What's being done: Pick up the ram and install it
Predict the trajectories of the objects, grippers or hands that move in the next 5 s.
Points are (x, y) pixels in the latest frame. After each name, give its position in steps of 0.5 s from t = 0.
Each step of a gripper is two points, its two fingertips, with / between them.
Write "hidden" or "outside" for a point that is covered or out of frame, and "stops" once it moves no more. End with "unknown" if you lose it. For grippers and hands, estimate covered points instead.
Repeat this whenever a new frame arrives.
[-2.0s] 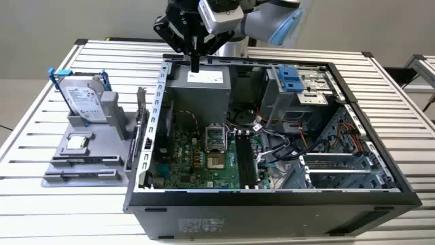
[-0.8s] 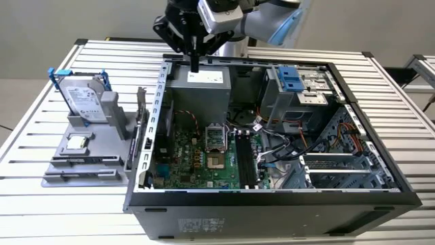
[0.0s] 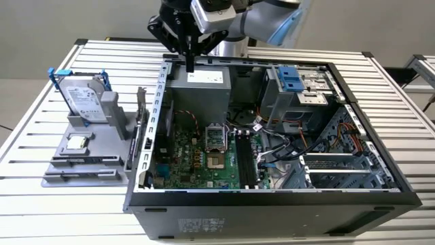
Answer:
gripper: (191, 69)/(191, 69) (183, 69)/(183, 69) (176, 68)/(176, 68) (167, 68)/(167, 68) (158, 68)/(158, 68) (147, 68)/(147, 68) (136, 67)/(136, 67) (126, 67)/(126, 67) (117, 67)/(117, 67) (108, 66)/(108, 66) (98, 66)/(98, 66)

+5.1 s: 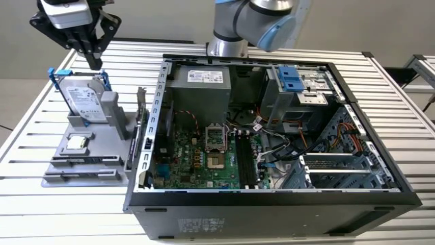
gripper: (96, 66)/(96, 66) (87, 66)/(87, 66) (80, 66)/(80, 66) (80, 67)/(80, 67) (77, 71)/(77, 71) (72, 76)/(72, 76) (65, 81)/(65, 81) (60, 88)/(60, 88) (55, 94)/(55, 94) (51, 98)/(51, 98) (47, 102)/(47, 102)

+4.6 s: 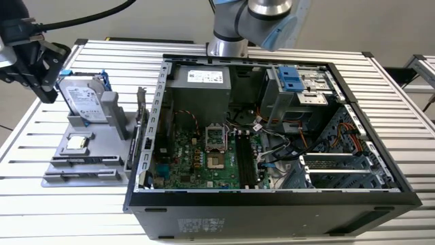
gripper: (50, 99)/(50, 99) (46, 103)/(46, 103) (44, 105)/(44, 105) (44, 105)/(44, 105) (44, 105)/(44, 105) (44, 105)/(44, 105) stops

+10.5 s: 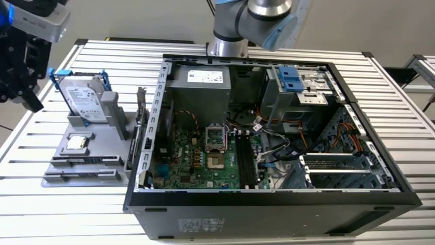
gripper: (35, 107)/(35, 107) (34, 107)/(34, 107) (34, 108)/(34, 108) (34, 108)/(34, 108) (33, 108)/(33, 108) (33, 108)/(33, 108) (33, 109)/(33, 109) (34, 103)/(29, 113) (38, 83)/(17, 125) (38, 83)/(17, 125) (40, 86)/(20, 128)

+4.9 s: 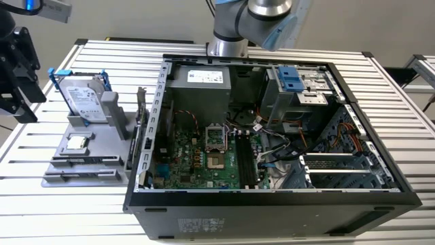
gripper: (40, 85)/(19, 127) (44, 88)/(24, 130) (47, 91)/(31, 131) (50, 93)/(37, 134) (54, 97)/(38, 137) (57, 101)/(40, 141) (59, 104)/(43, 144) (61, 108)/(45, 148) (62, 111)/(47, 151) (64, 115)/(49, 154) (66, 118)/(52, 157)

